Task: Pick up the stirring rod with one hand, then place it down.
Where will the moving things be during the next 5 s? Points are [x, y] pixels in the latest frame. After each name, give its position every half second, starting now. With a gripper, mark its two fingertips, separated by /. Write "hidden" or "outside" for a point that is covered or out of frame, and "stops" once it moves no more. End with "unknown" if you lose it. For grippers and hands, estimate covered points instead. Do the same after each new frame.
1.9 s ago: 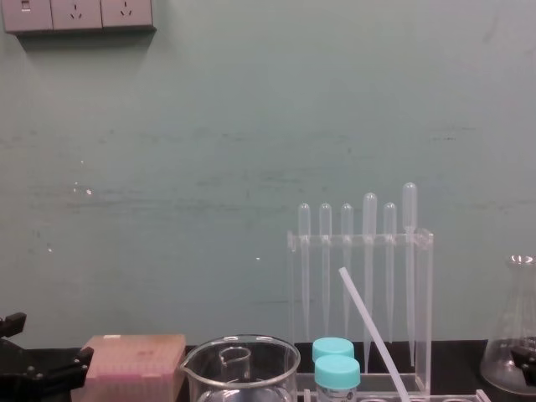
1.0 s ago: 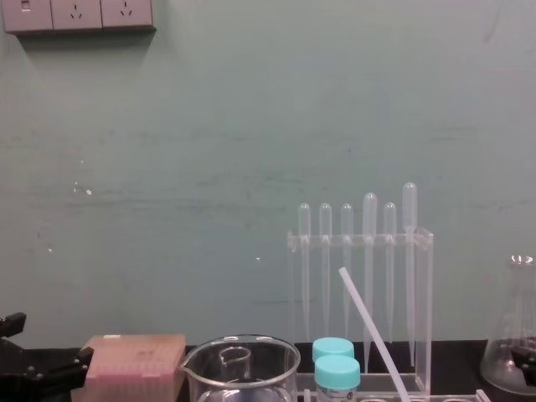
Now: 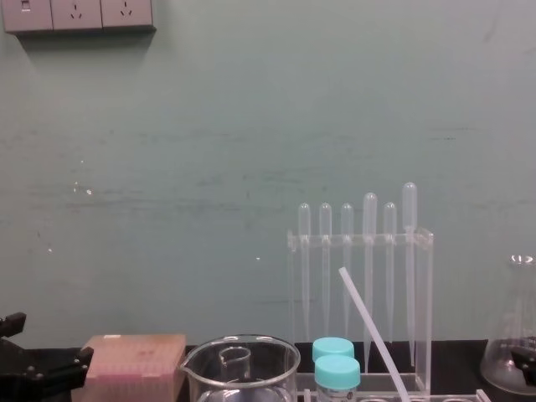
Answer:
white stirring rod: [390, 368] [390, 368] [390, 368] [390, 368] [390, 368] [391, 368] [395, 361] [403, 329] [406, 267] [422, 123] [423, 127]
right black gripper: [513, 355]/[534, 338] [436, 286]/[490, 276] [348, 300]/[396, 286] [317, 319]/[363, 302] [321, 317]/[361, 302] [331, 313]/[353, 304] [345, 302]/[353, 299] [361, 264]/[369, 260] [371, 193]/[379, 190] [394, 48]/[401, 48] [394, 51]/[401, 51]

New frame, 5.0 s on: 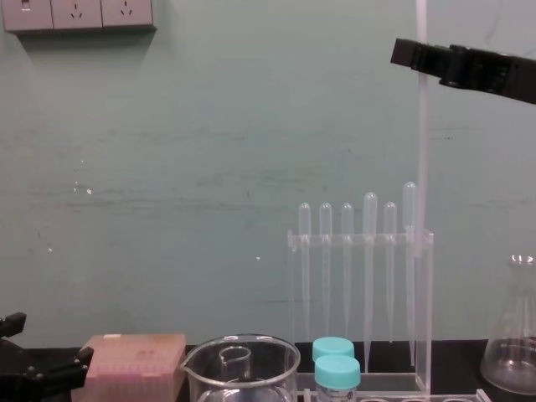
white stirring rod: [423, 127] [422, 134] [420, 139] [418, 143] [416, 147] [413, 152] [411, 155] [409, 164] [406, 177] [412, 233] [417, 286]
right black gripper: [394, 51]/[401, 51] [391, 59]/[399, 59] [389, 65]/[397, 64] [387, 69]/[395, 69] [385, 74]/[392, 74] [382, 79]/[389, 79] [379, 83]/[387, 82] [376, 92]/[384, 91] [373, 105]/[381, 104] [375, 158]/[383, 156] [377, 210]/[386, 207]

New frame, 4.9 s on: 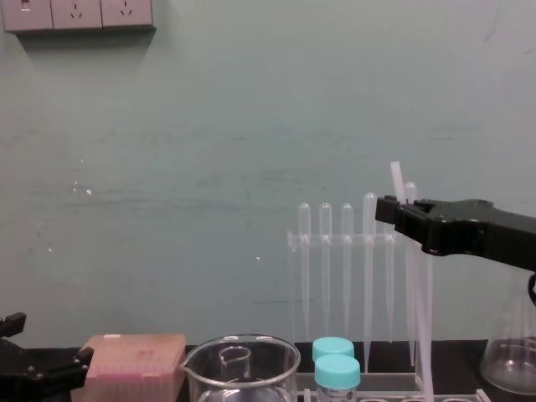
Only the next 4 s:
white stirring rod: [419, 286] [411, 286] [407, 312] [405, 336] [402, 356] [395, 363] [392, 366] stops
right black gripper: [378, 209]/[386, 206] [374, 213]/[384, 209] [372, 241]/[382, 236] [369, 269]/[379, 264] [365, 292]/[378, 285] [355, 293]/[381, 281] [370, 293]/[411, 278] [396, 291]/[450, 277] outside

